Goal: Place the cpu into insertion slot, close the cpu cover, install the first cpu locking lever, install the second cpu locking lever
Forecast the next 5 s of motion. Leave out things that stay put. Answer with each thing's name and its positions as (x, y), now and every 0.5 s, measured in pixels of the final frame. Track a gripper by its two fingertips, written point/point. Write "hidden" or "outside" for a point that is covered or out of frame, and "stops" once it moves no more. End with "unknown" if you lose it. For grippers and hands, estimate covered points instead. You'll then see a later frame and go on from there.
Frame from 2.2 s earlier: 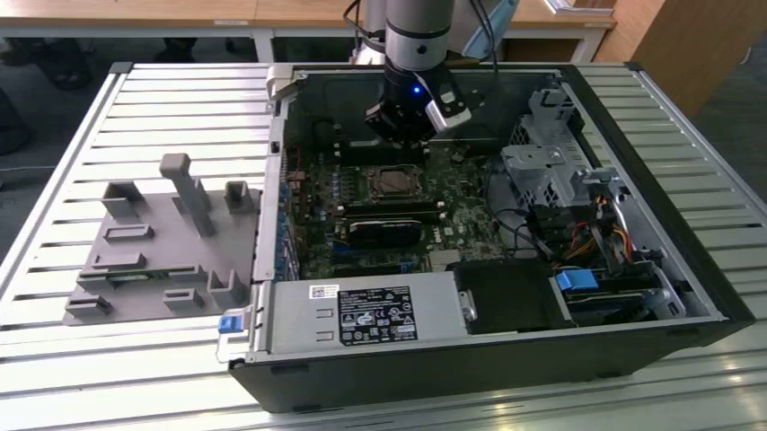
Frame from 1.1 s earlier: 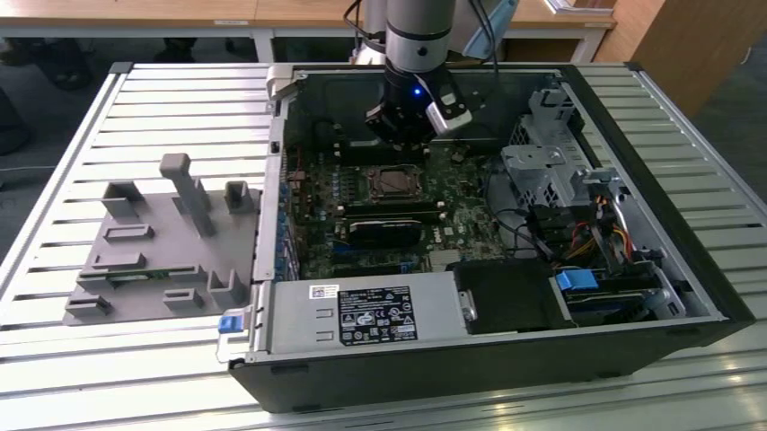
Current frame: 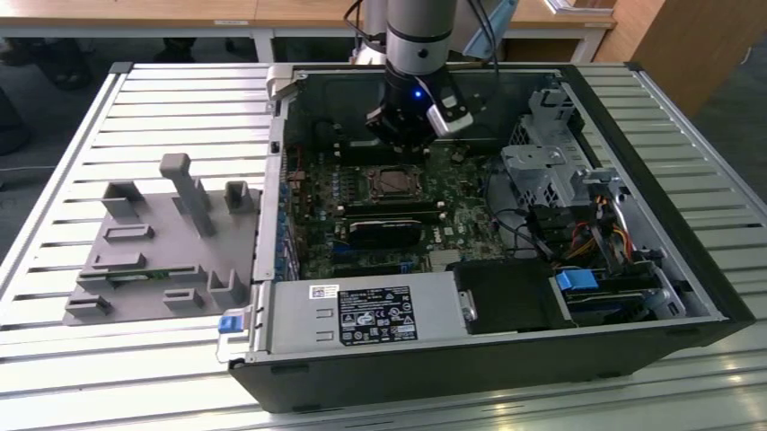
gripper: (403, 167)/(403, 167) (404, 169)/(403, 169) (404, 170)/(404, 170) (405, 165)/(404, 165) (406, 158)/(405, 158) (406, 160)/(406, 160) (408, 166)/(407, 166) (409, 172)/(408, 172) (409, 176)/(408, 176) (409, 180)/(409, 180) (409, 182)/(409, 182)

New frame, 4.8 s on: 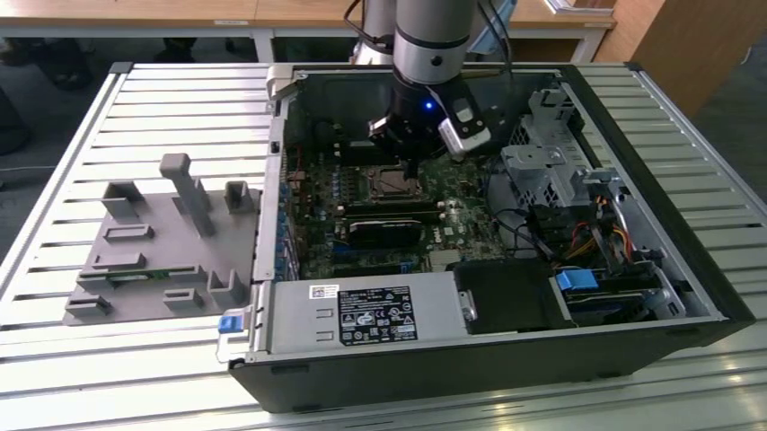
second metal cpu locking lever: (409, 184) (409, 184) (409, 184) (409, 184) (407, 185) (404, 186) (401, 188) (398, 190) stops
gripper: (409, 182)/(409, 182) (409, 182)/(409, 182) (410, 186)/(409, 186) (410, 188)/(410, 188) (409, 190)/(409, 190) (401, 192)/(400, 192) (394, 194)/(394, 194) (390, 197)/(390, 197) (389, 200)/(389, 200) (386, 202)/(386, 202) (381, 203)/(381, 203)

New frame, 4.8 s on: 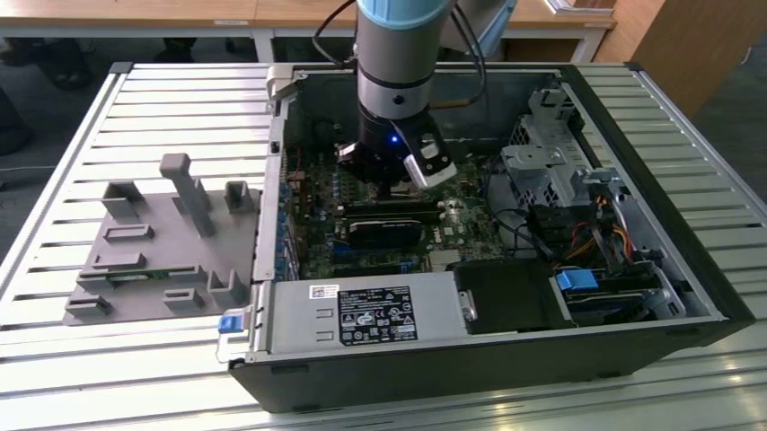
gripper: (383, 202)/(383, 202) (380, 203)/(380, 203) (379, 204)/(379, 204) (379, 207)/(378, 207) (375, 208)/(375, 208) (372, 209)/(371, 209) (371, 209)/(371, 209) (370, 207)/(370, 207) stops

